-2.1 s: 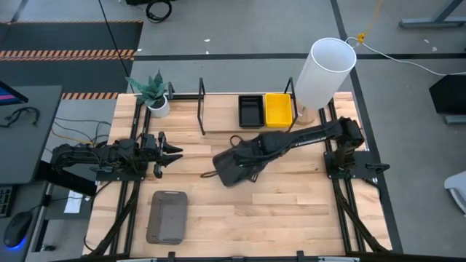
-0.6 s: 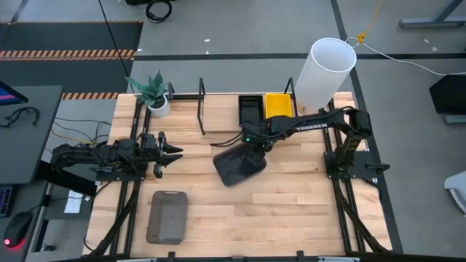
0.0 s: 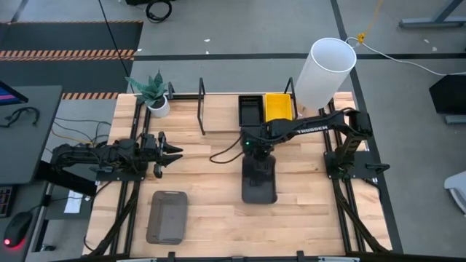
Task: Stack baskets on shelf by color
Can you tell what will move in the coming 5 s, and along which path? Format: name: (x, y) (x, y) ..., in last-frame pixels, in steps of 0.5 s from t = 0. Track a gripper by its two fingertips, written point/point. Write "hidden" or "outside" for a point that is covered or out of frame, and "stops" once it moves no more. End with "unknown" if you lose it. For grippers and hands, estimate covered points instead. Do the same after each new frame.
dark gray plastic basket: (259, 178) (248, 192) (243, 194) (242, 194) (242, 194) (240, 192) (238, 192) (237, 191) (236, 186) (234, 178) (234, 178)
robot's right gripper: (256, 158)/(256, 158) (243, 170)/(243, 169) (243, 172)/(244, 170) (242, 170)/(243, 165) (270, 177)/(271, 172) (259, 179)/(261, 173) (256, 175)/(258, 171) (248, 177)/(249, 173) (229, 180)/(229, 175) (225, 163)/(226, 159) (229, 154)/(230, 149)

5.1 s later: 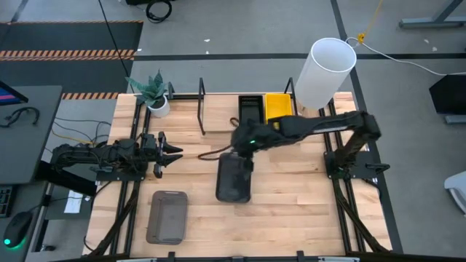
translucent gray plastic basket: (167, 218) (167, 218) (167, 218) (167, 218) (167, 218) (167, 218) (167, 218) (167, 218) (167, 217) (167, 215) (183, 204)
robot's left gripper: (183, 151)/(183, 155) (183, 151)/(183, 155) (183, 151)/(183, 155) (179, 138)/(179, 142) (184, 161)/(183, 166) (172, 180)/(172, 185) (171, 180)/(171, 191) (172, 184)/(173, 192) (174, 187)/(174, 196) (174, 190)/(174, 194) (182, 189)/(182, 189)
robot's right gripper: (231, 152)/(232, 147) (244, 164)/(245, 160) (252, 184)/(252, 178) (257, 186)/(257, 181) (264, 159)/(264, 154) (276, 141)/(277, 137) (272, 144)/(272, 142) (283, 150)/(283, 150) (287, 158)/(286, 158) (290, 165)/(290, 165) (290, 166)/(290, 165)

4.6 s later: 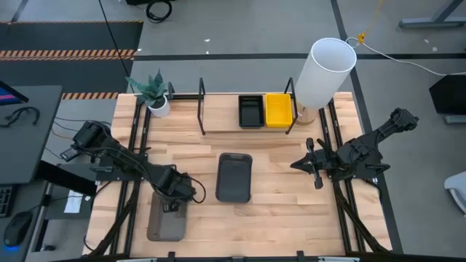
dark gray plastic basket: (234, 178) (234, 178) (234, 178) (234, 178) (234, 178) (234, 178) (228, 180) (223, 182) (218, 184) stops
translucent gray plastic basket: (167, 214) (189, 201) (210, 187) (225, 178) (233, 172) (228, 175) (225, 178) (222, 181) stops
robot's left gripper: (174, 192)/(174, 193) (188, 186)/(188, 186) (206, 165)/(206, 165) (226, 144)/(226, 144) (232, 147)/(232, 147) (227, 149)/(227, 149) (224, 156)/(224, 157) (221, 160)/(221, 161) (222, 160)/(221, 170) (221, 195)/(220, 205) (221, 200)/(219, 214)

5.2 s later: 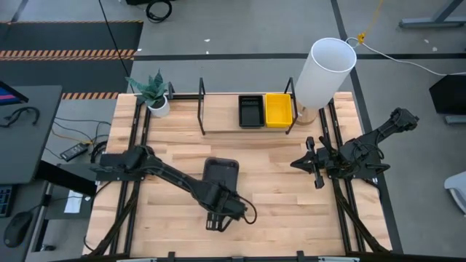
dark gray plastic basket: (218, 184) (218, 180) (218, 177) (215, 151) (218, 129) (218, 117) (219, 112) (220, 110) stops
translucent gray plastic basket: (219, 183) (218, 180) (218, 176) (215, 150) (218, 127) (218, 115) (219, 111) (220, 109) stops
robot's left gripper: (219, 202)/(218, 215) (218, 204)/(217, 210) (217, 202)/(217, 202) (217, 177)/(217, 177) (221, 155)/(221, 155) (221, 141)/(221, 142) (222, 135)/(222, 135) (221, 130)/(221, 131) (221, 126)/(221, 132) (221, 123)/(220, 131) (225, 118)/(226, 127)

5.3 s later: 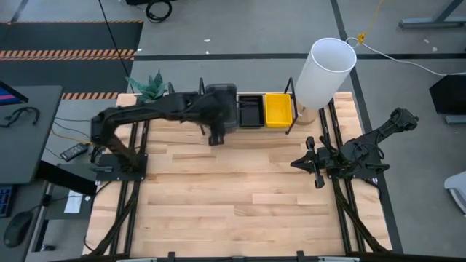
robot's left gripper: (228, 119)/(229, 129) (221, 136)/(222, 144) (205, 146)/(205, 153) (198, 148)/(198, 156) (188, 153)/(187, 160) (185, 160)/(183, 167) (181, 157)/(179, 164) stops

